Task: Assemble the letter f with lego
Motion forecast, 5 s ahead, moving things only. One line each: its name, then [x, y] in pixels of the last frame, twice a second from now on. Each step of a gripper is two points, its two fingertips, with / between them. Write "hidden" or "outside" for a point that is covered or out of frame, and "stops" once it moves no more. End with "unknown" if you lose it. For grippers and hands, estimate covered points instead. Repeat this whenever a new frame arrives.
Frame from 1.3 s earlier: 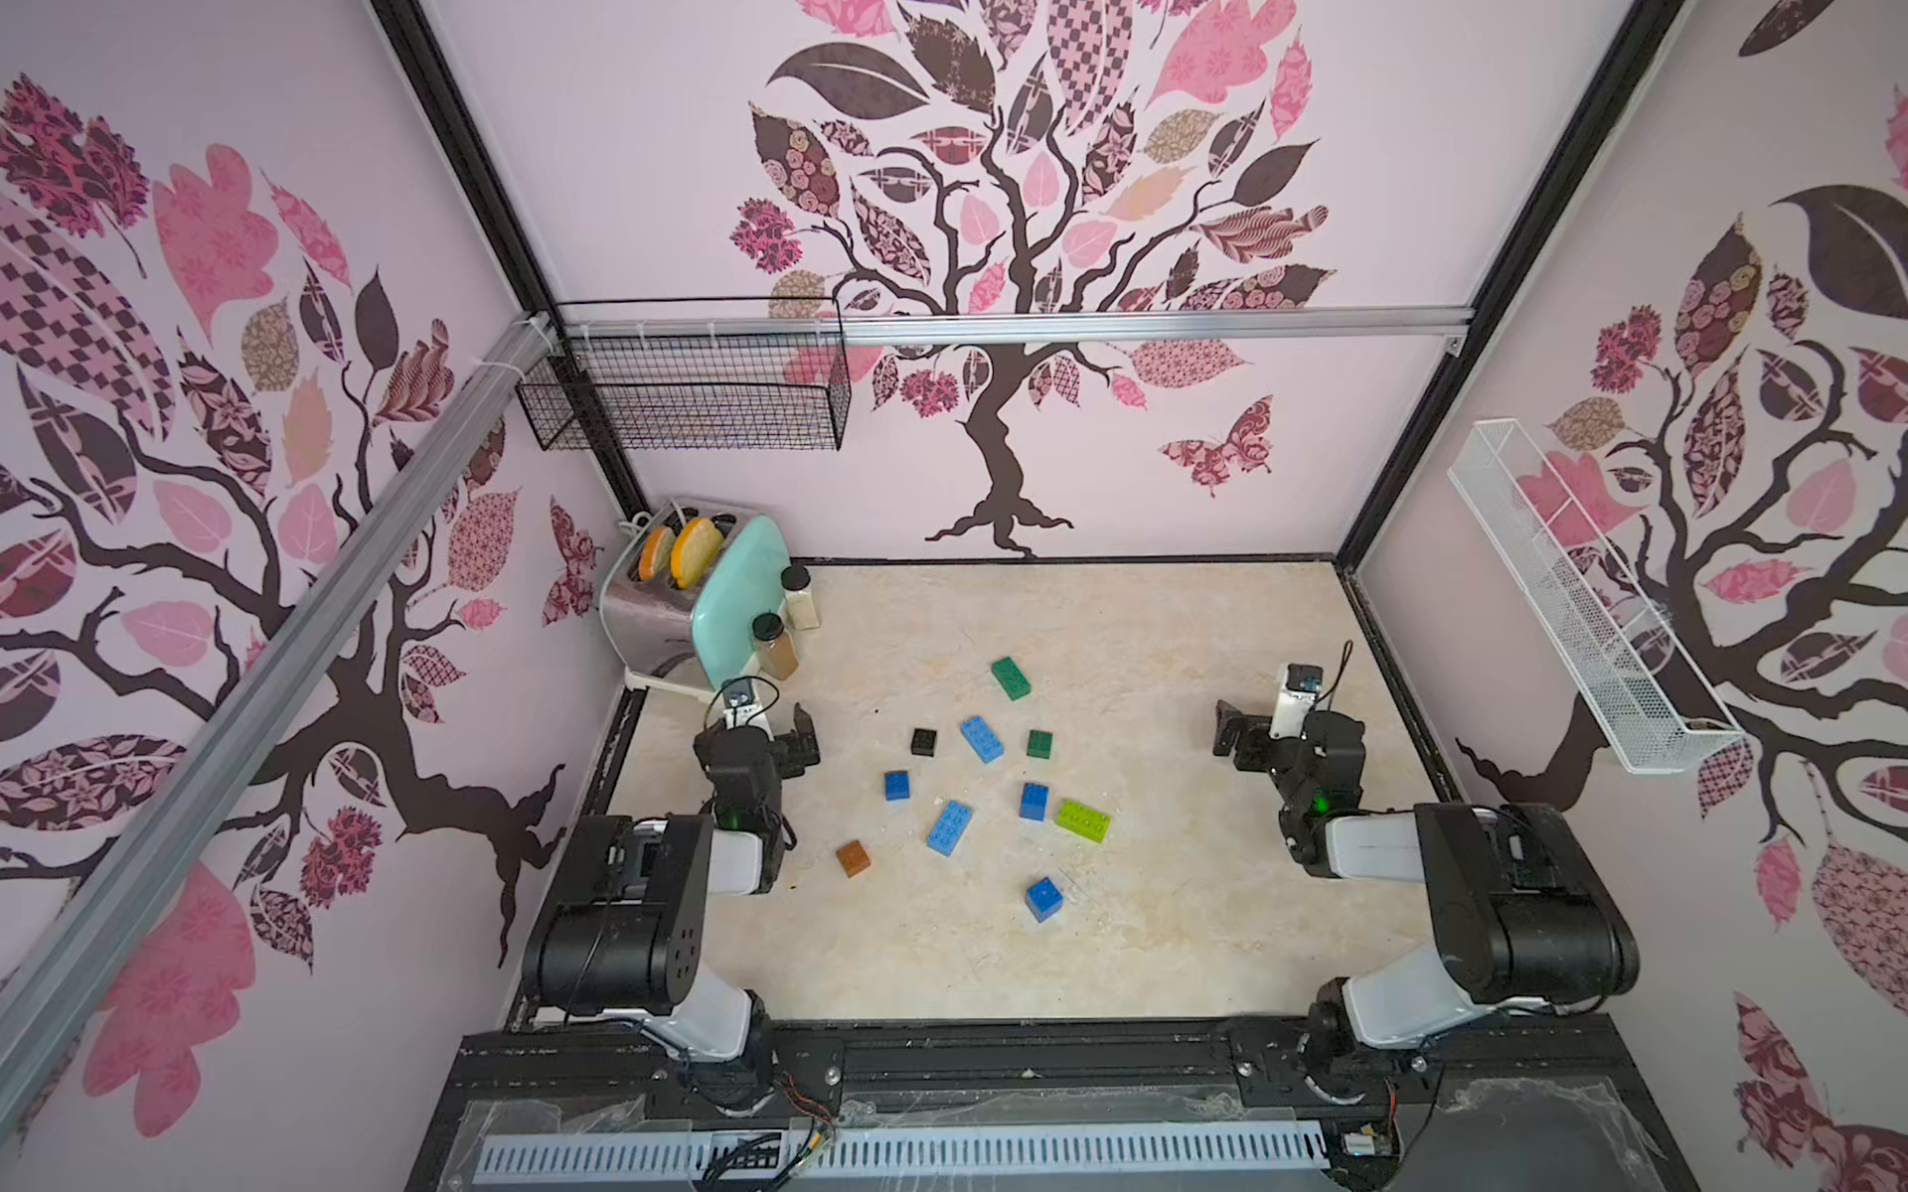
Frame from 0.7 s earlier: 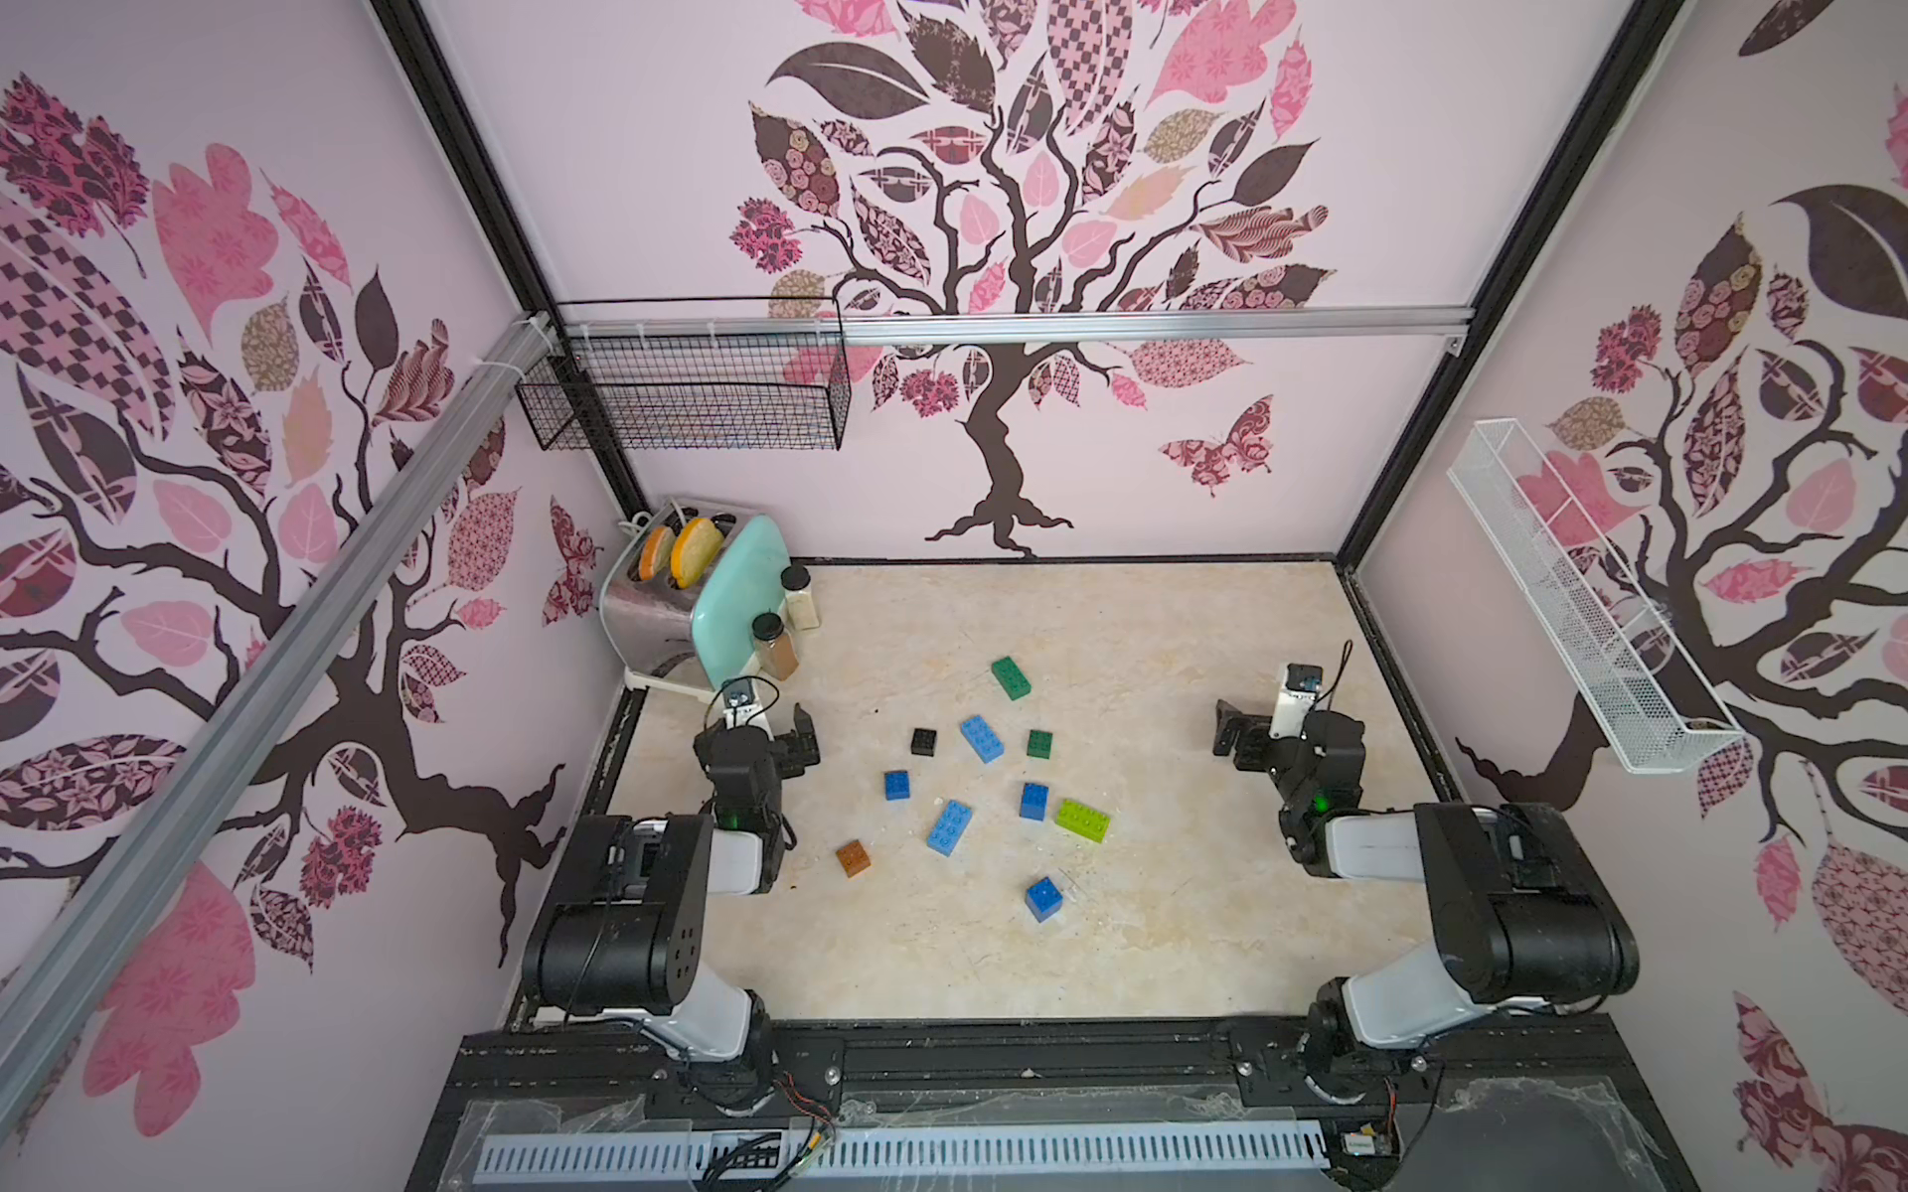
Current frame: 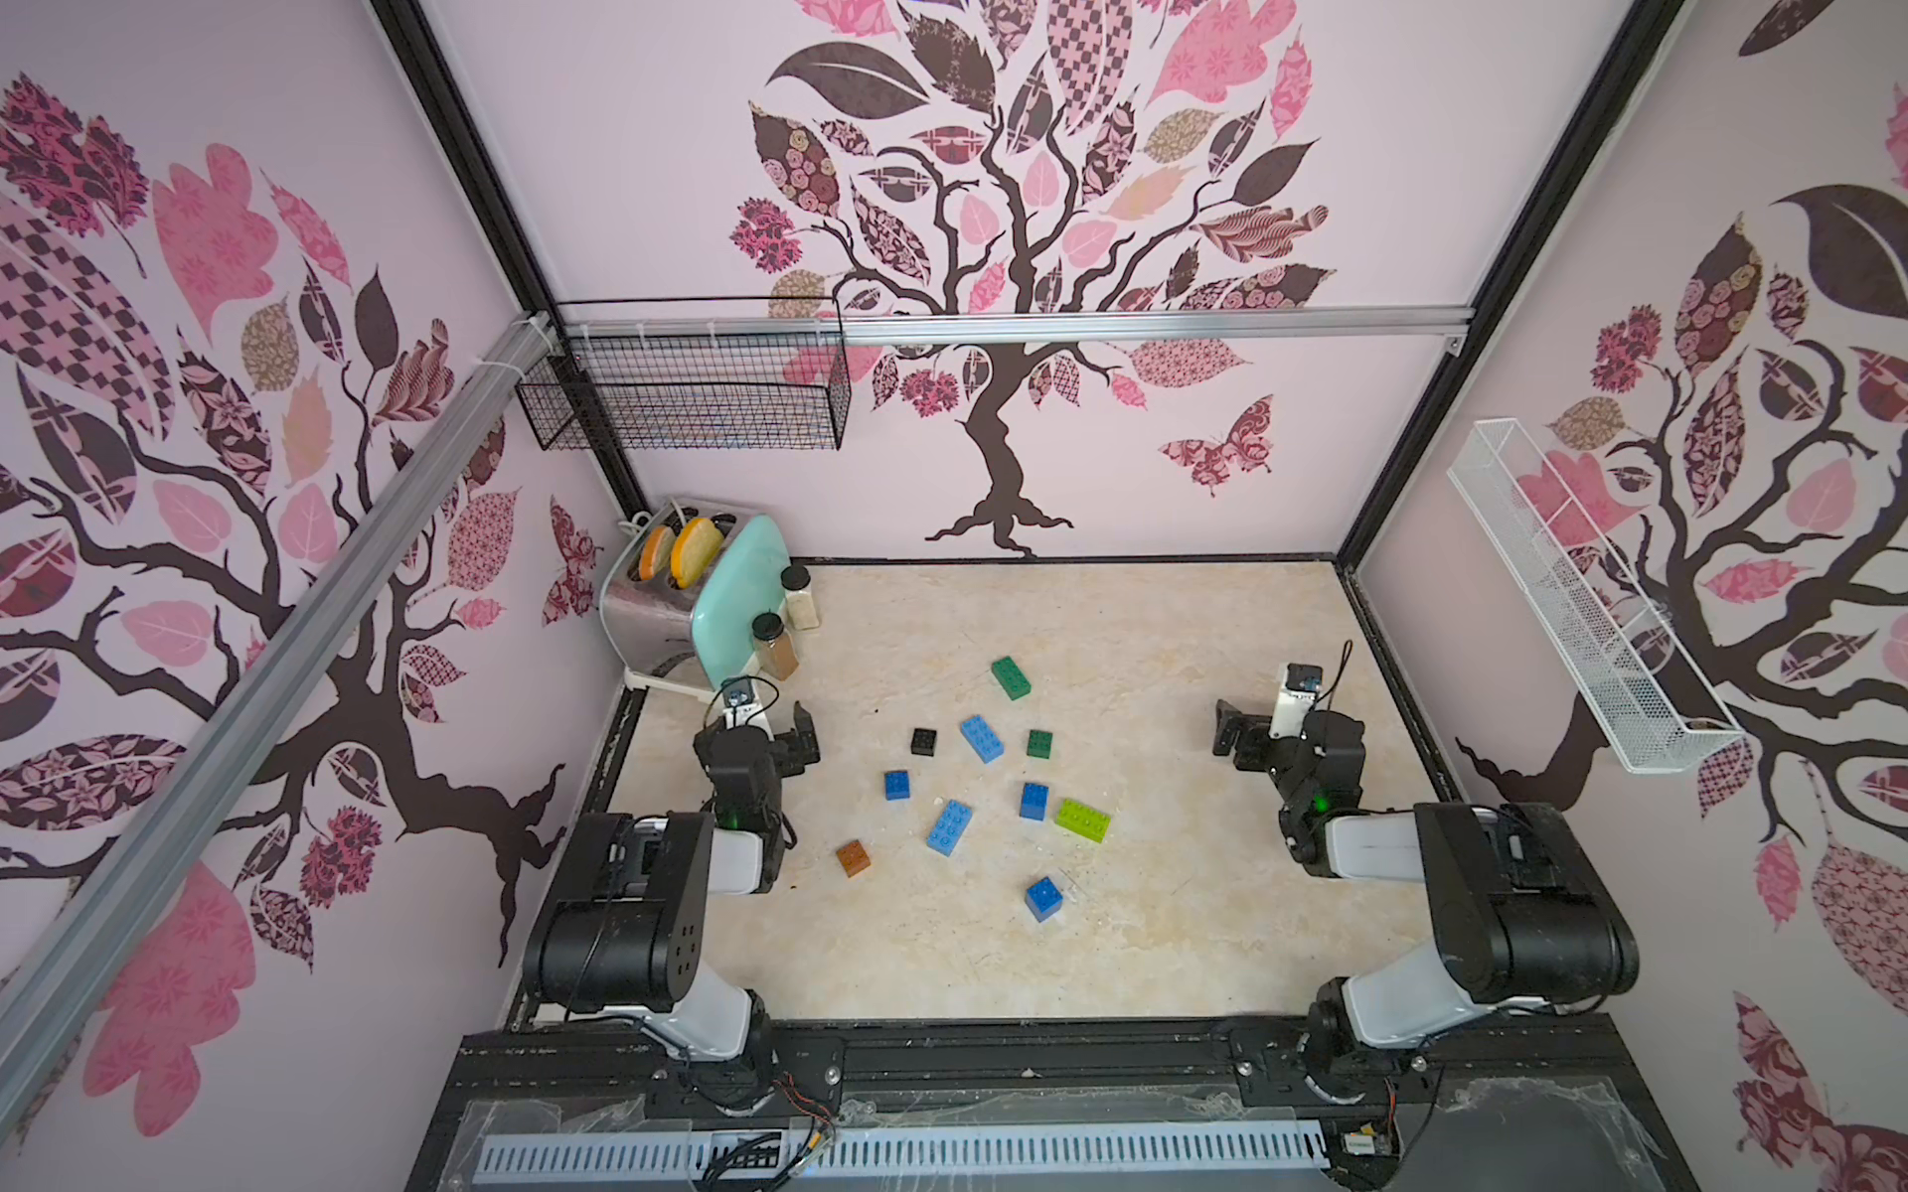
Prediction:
small blue square lego brick: [1031, 802] [1031, 802] [1031, 802] [1031, 802] hidden [1031, 802] [1024, 787] [1014, 768] stops
robot's left gripper: [724, 719]/[795, 704] [744, 666]/[818, 654] [848, 687]/[926, 685] [969, 788]/[1040, 805] [1008, 806]/[1058, 818] [1013, 800]/[1047, 806] [1011, 787]/[1034, 788] [996, 752]/[1018, 751] [997, 765]/[1019, 764] [1005, 774]/[1027, 773] [973, 760]/[1042, 757]
robot's right gripper: [1217, 704]/[1284, 709] [1245, 667]/[1317, 683] [1267, 574]/[1336, 608] [1214, 674]/[1277, 713] [1206, 775]/[1272, 812] [1202, 783]/[1268, 819] [1199, 787]/[1266, 822] [1195, 787]/[1262, 822] [1192, 789]/[1258, 824] [1188, 791]/[1255, 826] [1167, 780]/[1234, 809]

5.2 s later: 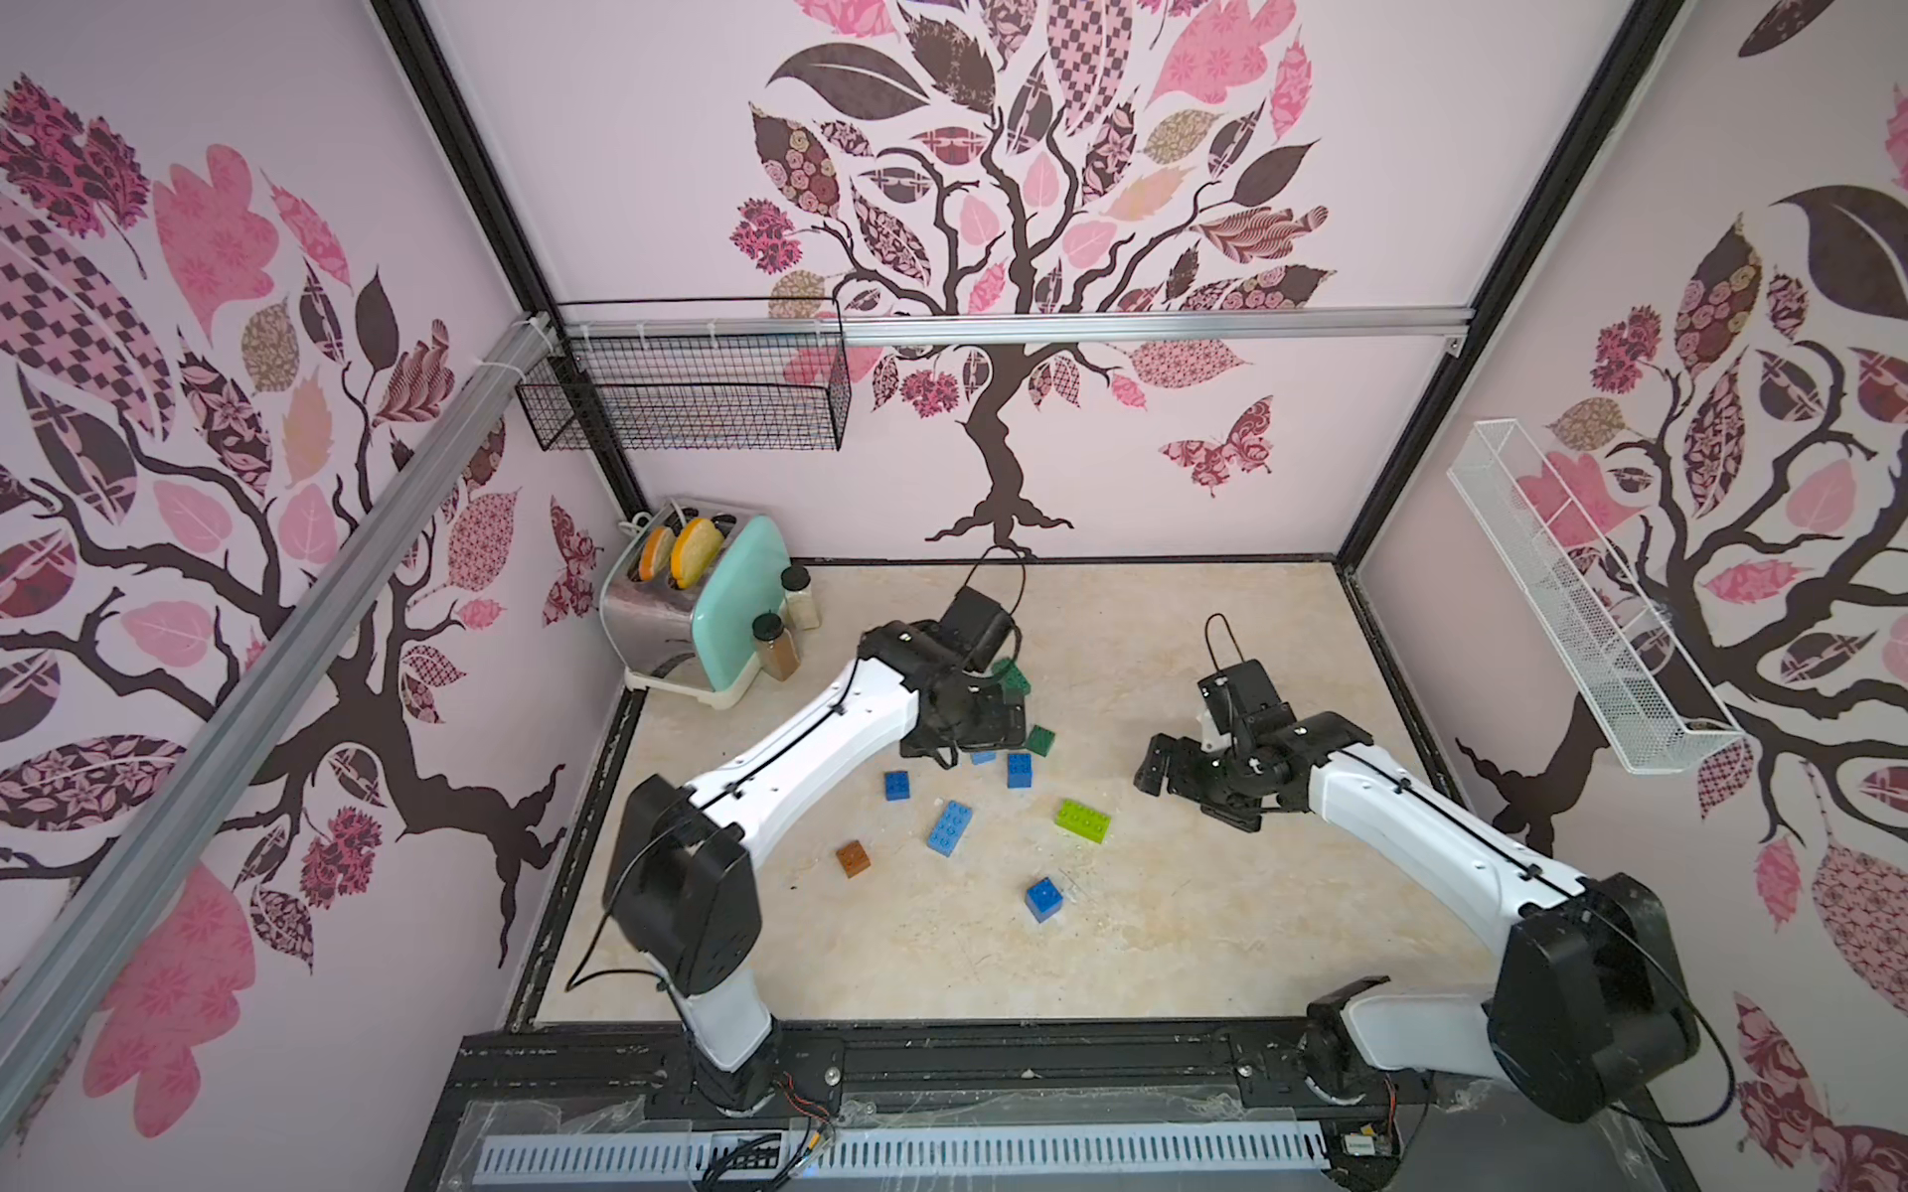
long lime green lego brick: [1082, 819] [1082, 819] [1082, 819] [1082, 819] [1082, 819] [1075, 806] [1048, 776] [1022, 760] stops
robot's left gripper: [937, 741]/[1012, 734] [862, 793]/[938, 779] [865, 809]/[939, 794] [868, 810]/[941, 794] [867, 809]/[940, 794] [866, 812]/[937, 796] [852, 827]/[918, 802] stops
robot's right gripper: [1135, 781]/[1202, 807] [1048, 796]/[1114, 823] [1051, 804]/[1112, 833] [1052, 797]/[1105, 821] [1052, 806]/[1102, 825] [1057, 808]/[1102, 822] [1022, 755]/[1068, 762] [995, 761]/[1039, 763] stops

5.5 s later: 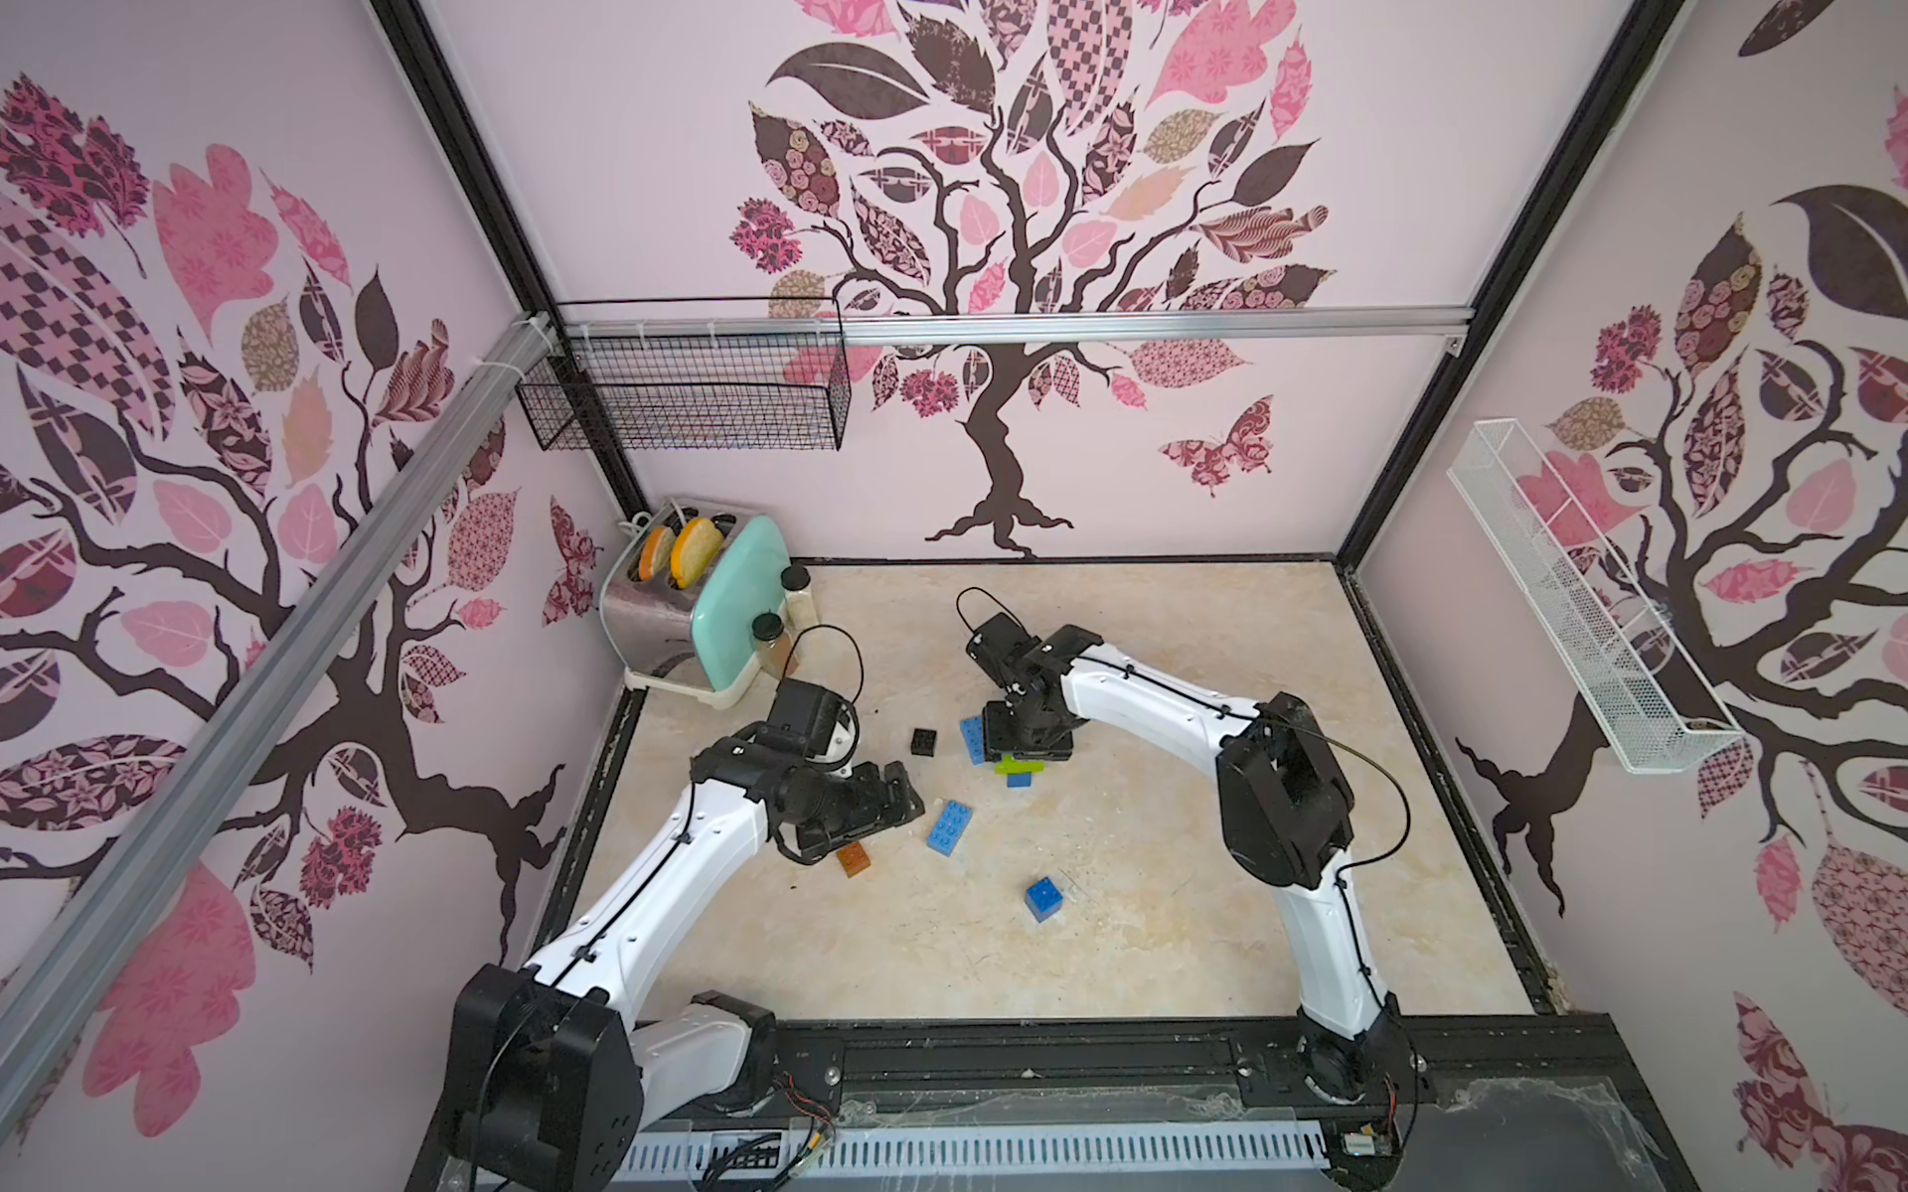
robot's right gripper: [994, 754]/[1037, 754] [994, 755]/[1037, 754] [995, 755]/[1038, 754] [995, 757]/[1038, 756] [995, 758]/[1038, 756] [996, 758]/[1039, 756] [996, 760]/[1040, 758] [1014, 776]/[1059, 777] [1013, 777]/[1060, 778] [1009, 779]/[1064, 781] [1008, 702]/[1061, 715]

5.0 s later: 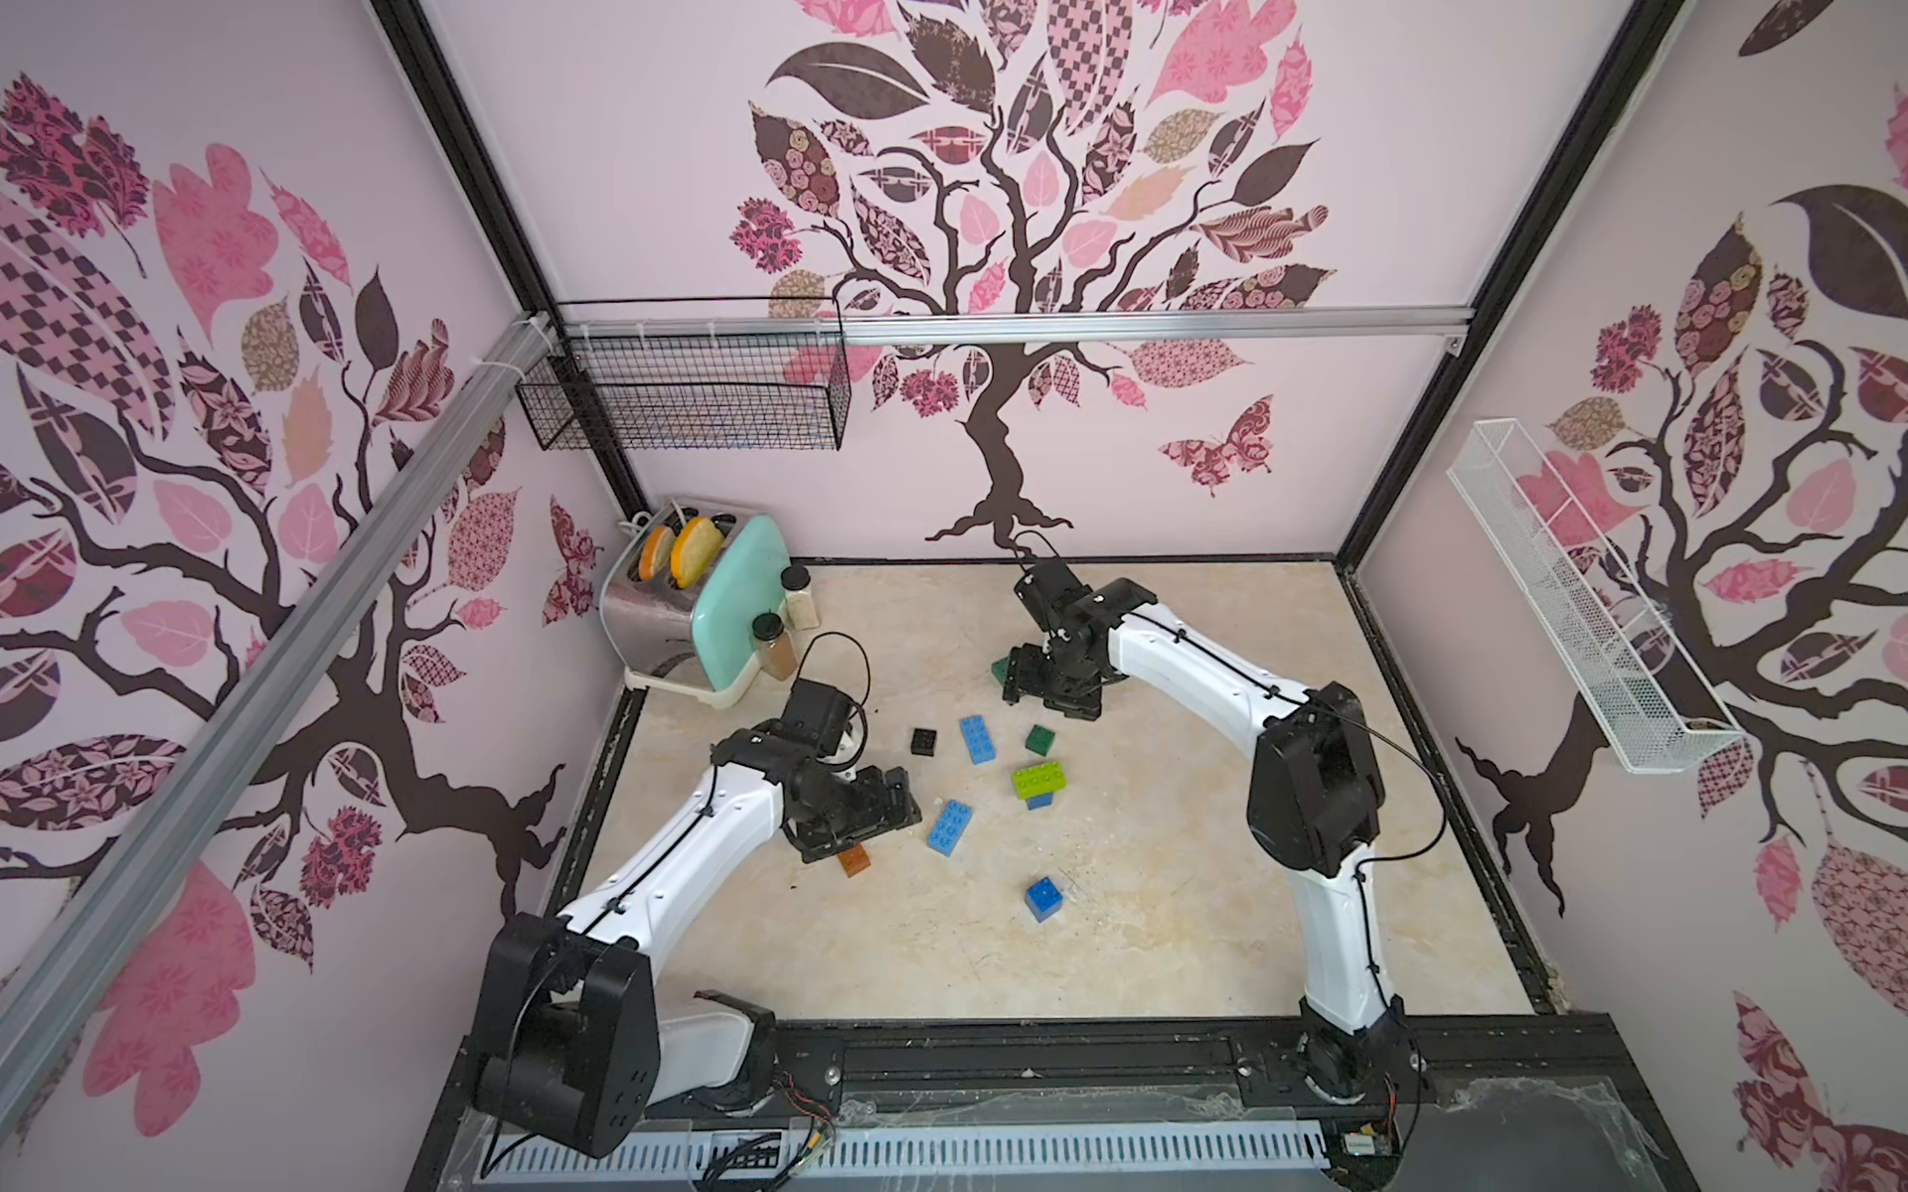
small dark green square lego brick: [1040, 739] [1040, 739] [1040, 739] [1044, 737] [1044, 738] [1035, 747] [1049, 800] [1083, 905] stops
robot's right gripper: [1006, 700]/[1059, 713] [1013, 737]/[1056, 748] [1020, 736]/[1058, 745] [1029, 735]/[1056, 741] [1038, 732]/[1060, 734] [1023, 708]/[1049, 708] [1026, 780]/[1054, 776] [1032, 780]/[1062, 775] [1074, 857]/[1115, 849] [1060, 904]/[1100, 890] [1080, 928]/[1121, 912]

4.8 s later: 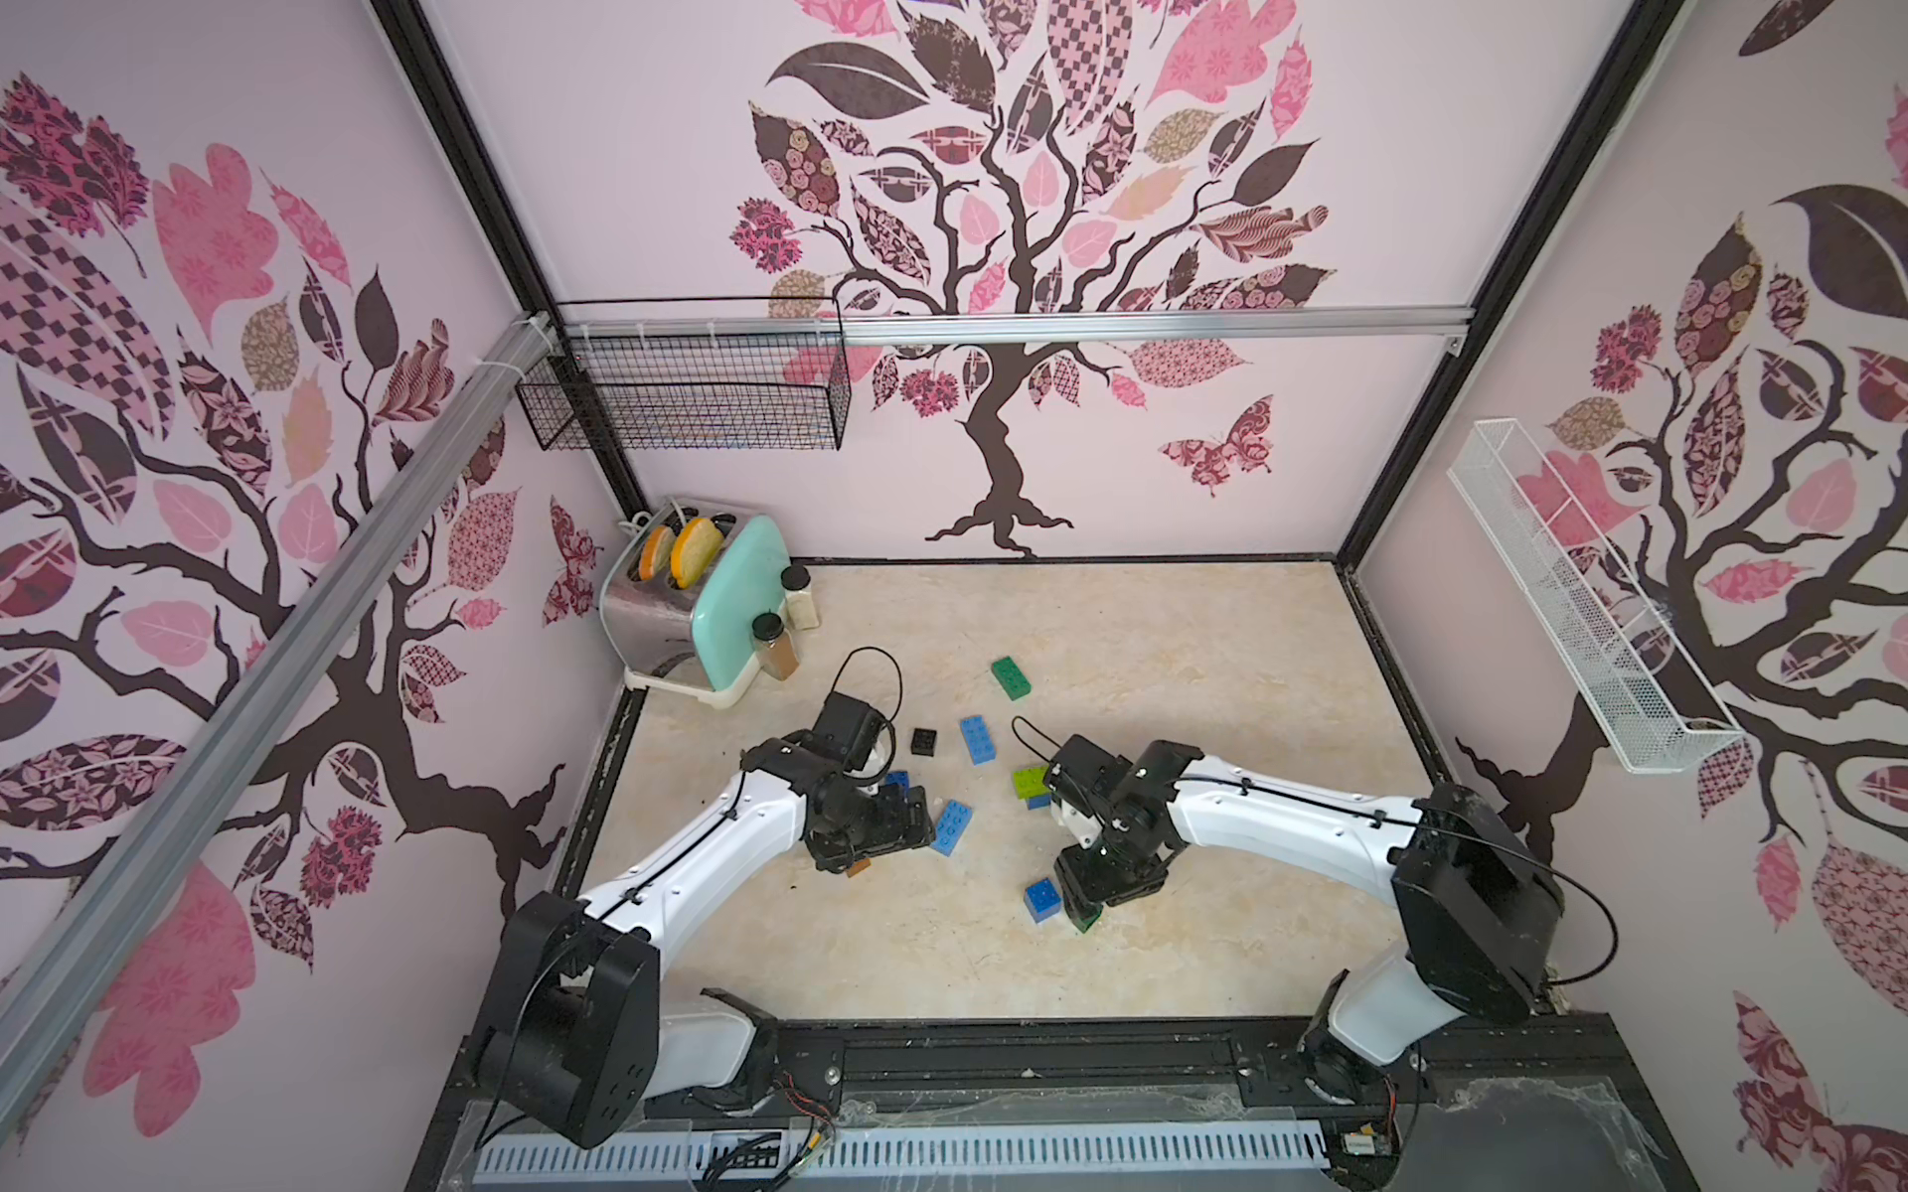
small dark green square lego brick: [1085, 912] [1085, 912] [1085, 912] [1087, 910] hidden hidden hidden [1124, 739] stops
robot's right gripper: [1068, 915]/[1110, 900] [1075, 925]/[1115, 910] [1066, 916]/[1104, 900] [1072, 919]/[1101, 906] [1076, 895]/[1101, 884] [1105, 761]/[1131, 760] [1089, 712]/[1115, 715] [1101, 725]/[1132, 730] [1101, 698]/[1141, 712] [1107, 735]/[1142, 749] [1107, 736]/[1138, 749]

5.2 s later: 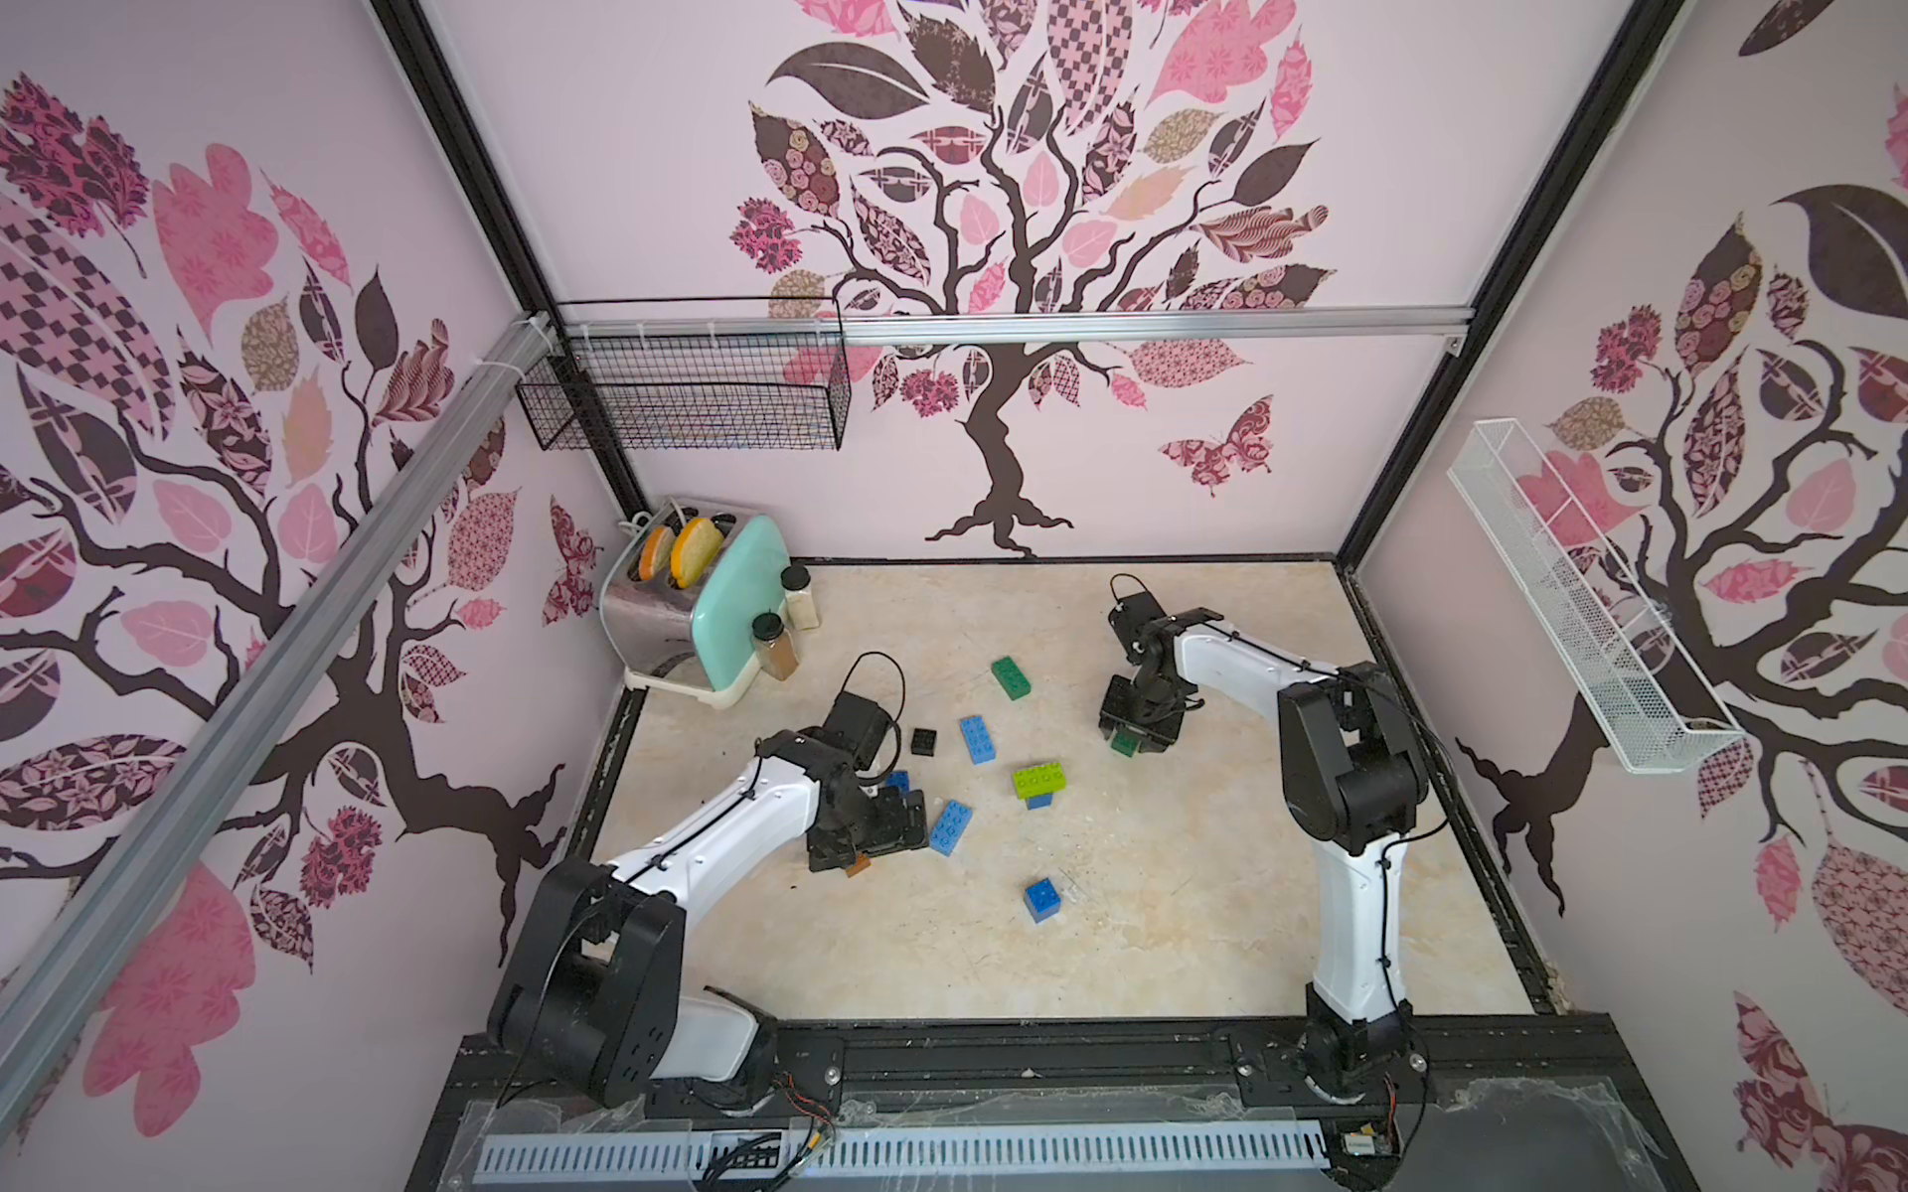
small dark green square lego brick: [1127, 739] [1130, 739] [1133, 730] [1083, 757] [1047, 773] stops
robot's left gripper: [854, 858]/[925, 841] [854, 858]/[924, 841] [875, 840]/[937, 817] [884, 844]/[940, 814] stops
robot's right gripper: [1108, 735]/[1139, 748] [1116, 737]/[1139, 745] [1119, 729]/[1140, 733] [1048, 752]/[1072, 752] [1029, 778]/[1054, 774] stops

